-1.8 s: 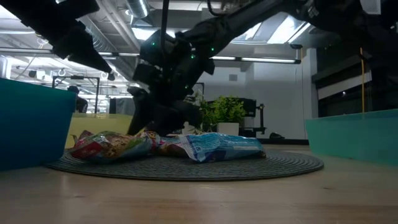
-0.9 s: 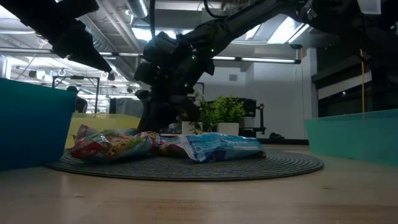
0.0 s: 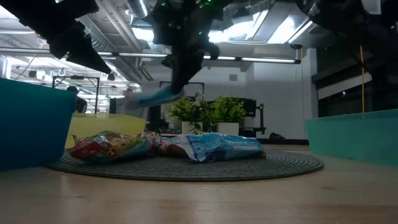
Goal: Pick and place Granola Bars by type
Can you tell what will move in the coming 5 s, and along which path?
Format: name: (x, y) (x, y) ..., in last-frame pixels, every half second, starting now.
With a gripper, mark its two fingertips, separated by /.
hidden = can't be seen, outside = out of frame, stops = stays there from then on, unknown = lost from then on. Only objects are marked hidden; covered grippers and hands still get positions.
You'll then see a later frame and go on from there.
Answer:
blue granola bar with pink end: (153, 99) (202, 57) (264, 27) (318, 78) (356, 97) (373, 107) (378, 116) hidden hidden hidden hidden
robot's right gripper: (174, 93)/(173, 93) (218, 51)/(218, 51) (280, 23)/(280, 23) (339, 72)/(340, 72) (387, 84)/(387, 83) outside outside outside outside outside/(395, 108) (343, 91)/(340, 79)

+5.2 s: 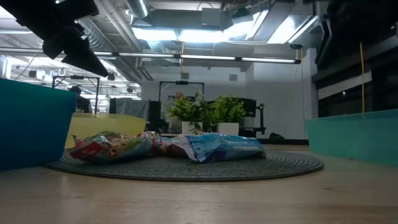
blue granola bar: (221, 147) (221, 147) (221, 147) (221, 147) (221, 147) (220, 147) (216, 129) (213, 105) hidden hidden hidden
robot's right gripper: (321, 70)/(318, 65) (294, 48)/(286, 51) (278, 36)/(265, 42) (264, 28)/(248, 37) (256, 115)/(232, 115) (252, 157)/(231, 154) (241, 158)/(233, 156) (233, 97)/(230, 99) outside outside outside

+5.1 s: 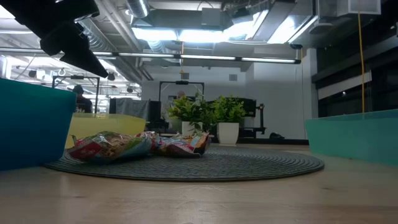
blue granola bar: hidden hidden hidden (174, 6) (156, 26) (138, 45) (155, 27) (185, 3) hidden hidden hidden
robot's left gripper: (106, 73)/(106, 75) (106, 73)/(107, 75) (107, 72)/(107, 74) (107, 73)/(107, 75) (107, 73)/(107, 75) (107, 72)/(107, 73) (129, 48)/(132, 52) (158, 10)/(164, 14) outside outside outside
robot's right gripper: outside outside outside (171, 14)/(171, 17) (142, 40)/(142, 42) (146, 58)/(146, 59) (163, 39)/(163, 40) (191, 10)/(190, 11) outside/(186, 0) outside outside

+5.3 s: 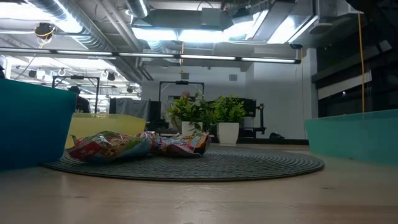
blue granola bar: hidden hidden (134, 5) (116, 20) (102, 49) (89, 82) (81, 101) hidden hidden hidden hidden
robot's left gripper: outside outside outside (120, 4)/(120, 4) (106, 39)/(106, 39) (95, 76)/(95, 76) (84, 108)/(84, 108) (88, 118)/(85, 119) (94, 94)/(92, 95) (99, 33)/(93, 26) outside
robot's right gripper: outside outside outside (228, 8)/(226, 12) (228, 11)/(226, 16) (228, 23)/(226, 27) (229, 21)/(226, 25) (229, 21)/(226, 25) (227, 14)/(224, 19) (222, 30)/(216, 36) (201, 48)/(197, 54)

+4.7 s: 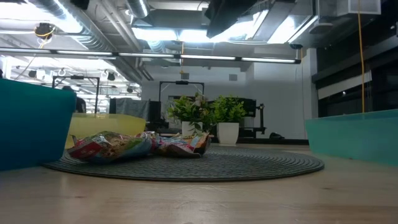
orange and light blue granola bar: (192, 144) (192, 144) (192, 144) (192, 144) (192, 144) (191, 144) (191, 139) (190, 133) (188, 70) (176, 58) (160, 50)
robot's left gripper: outside outside outside outside (100, 2)/outside (99, 3)/outside (99, 4)/outside (99, 7)/(85, 2) (99, 17)/(85, 13) (117, 13)/(100, 9) (144, 12)/(133, 11)
robot's right gripper: (214, 32)/(209, 39) (202, 62)/(199, 68) (197, 99)/(195, 109) (192, 115)/(204, 124) (194, 126)/(207, 135) (195, 149)/(208, 158) (201, 152)/(207, 156) (208, 137)/(208, 137) (207, 70)/(207, 70) (192, 53)/(193, 53) (177, 45)/(177, 45)

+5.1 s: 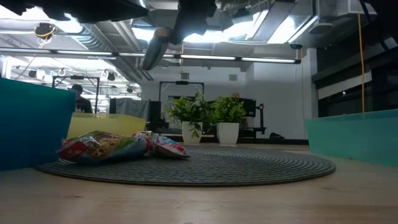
orange and light blue granola bar: (157, 49) (150, 48) (149, 48) (149, 48) (148, 48) (140, 45) (120, 35) (78, 23) (20, 36) (4, 42) hidden
robot's left gripper: (146, 12)/(136, 13) (158, 28)/(152, 31) (160, 26)/(156, 28) (159, 27)/(158, 28) (159, 28)/(158, 28) (157, 31)/(157, 32) (134, 15)/(134, 15) outside (41, 15)/(37, 13) (20, 56)/(17, 55) (17, 104)/(14, 103)
robot's right gripper: (174, 43)/(174, 43) (159, 35)/(159, 35) (158, 33)/(158, 34) (160, 35)/(160, 35) (162, 36)/(162, 38) (178, 43)/(177, 50) (191, 58)/(189, 61) (209, 58)/(208, 60) (241, 38)/(242, 40) (245, 51)/(245, 54) (236, 37)/(236, 40)

